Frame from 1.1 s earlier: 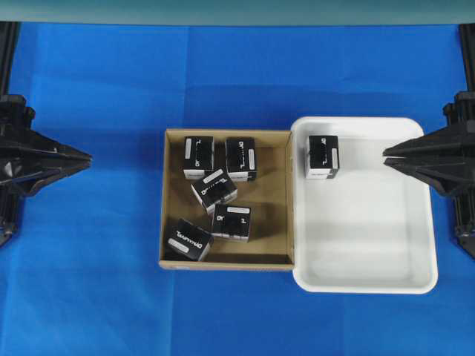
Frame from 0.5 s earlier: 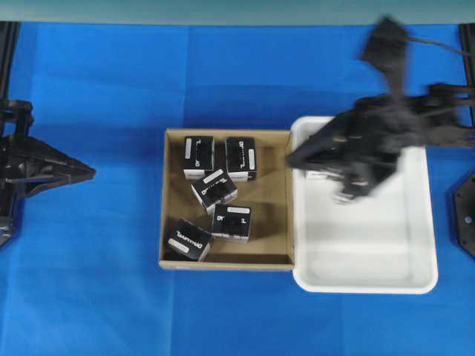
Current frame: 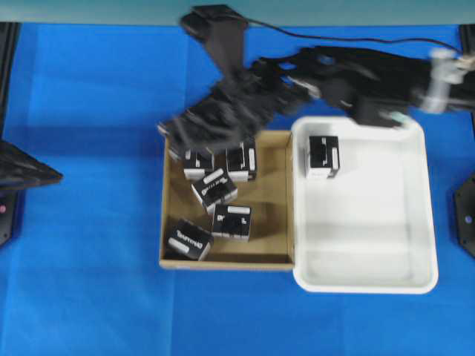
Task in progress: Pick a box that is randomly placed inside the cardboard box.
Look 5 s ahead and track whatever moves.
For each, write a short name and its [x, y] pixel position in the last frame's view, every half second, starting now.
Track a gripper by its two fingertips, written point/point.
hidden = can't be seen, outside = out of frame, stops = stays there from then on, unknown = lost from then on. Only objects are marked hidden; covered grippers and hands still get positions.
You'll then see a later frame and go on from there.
small black and white box: [199, 157] [199, 157] [199, 157] [199, 157] [199, 157] [197, 155] [193, 151] [254, 120] [339, 136] [371, 156] [377, 150]
robot's left gripper: [70, 178]/[70, 178] [52, 185]/[52, 185] [50, 185]/[50, 185] [44, 185]/[44, 185] [44, 185]/[44, 185] [45, 186]/[45, 186] stops
robot's right gripper: [176, 145]/[176, 145] [183, 136]/[183, 136] [169, 162]/[196, 159] [171, 150]/[221, 148] [173, 153]/[221, 154] [178, 156]/[215, 159] [169, 149]/[200, 150] [207, 110]/[245, 106] [316, 132]/[354, 128] [350, 158]/[382, 160] [356, 147]/[386, 151]

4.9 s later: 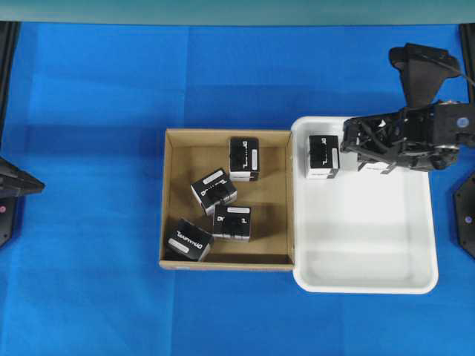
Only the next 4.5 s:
small black and white box: [379, 150] [369, 149] [361, 153] [361, 154] [361, 154] hidden [361, 154] stops
robot's left gripper: [48, 188]/[48, 188] [47, 188]/[47, 188] [48, 188]/[48, 188] [48, 187]/[48, 187] [46, 187]/[46, 187] [52, 182]/[52, 182] [38, 161]/[38, 161] [27, 154]/[27, 154] [30, 155]/[30, 155] [32, 156]/[32, 156]
robot's right gripper: [360, 147]/[391, 151] [351, 145]/[380, 150] [338, 145]/[383, 152] [322, 131]/[368, 134] [271, 151]/[299, 127] [282, 167]/[290, 113] [343, 188]/[341, 126] [365, 190]/[359, 126] [362, 197]/[358, 137] [362, 196]/[359, 136]

